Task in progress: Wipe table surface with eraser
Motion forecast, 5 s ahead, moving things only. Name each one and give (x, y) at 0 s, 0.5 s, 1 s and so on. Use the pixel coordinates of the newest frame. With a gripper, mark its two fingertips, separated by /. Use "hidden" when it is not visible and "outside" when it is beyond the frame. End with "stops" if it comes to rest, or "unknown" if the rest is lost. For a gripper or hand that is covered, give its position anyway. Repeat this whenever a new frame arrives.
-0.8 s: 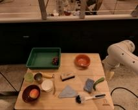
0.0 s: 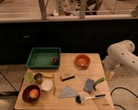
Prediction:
robot's right gripper: (108, 80)/(104, 64) (108, 80)/(104, 64) (105, 80)/(100, 65) (100, 81)/(96, 65) (94, 81)/(88, 66) (88, 80)/(82, 67) (84, 80)/(77, 67) (80, 80)/(73, 68) (79, 80)/(71, 69) (78, 81)/(70, 69) (77, 81)/(70, 70)

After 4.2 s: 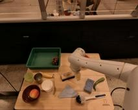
robot's right gripper: (78, 80)/(71, 69) (77, 81)/(70, 70) (77, 82)/(70, 70) (76, 82)/(69, 71) (75, 82)/(69, 71) (75, 82)/(69, 71) stops

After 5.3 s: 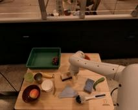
robot's right gripper: (75, 83)/(69, 72) (75, 84)/(69, 72) (75, 84)/(69, 72) (75, 84)/(69, 72) (75, 84)/(70, 72) (75, 84)/(70, 73) (74, 83)/(69, 72) (72, 82)/(67, 73) (69, 78)/(68, 76) (69, 78)/(68, 77) (70, 77)/(70, 76)

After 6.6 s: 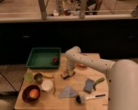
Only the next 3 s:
beige and black eraser: (68, 74) (63, 77) (70, 80) (73, 74) (73, 76) (72, 78) (72, 79)
robot's right gripper: (69, 74)/(68, 73) (64, 76)/(63, 76) (70, 79)/(69, 79) (74, 74)/(74, 73) (66, 74)/(66, 74) (68, 79)/(67, 78) (76, 77)/(75, 76)

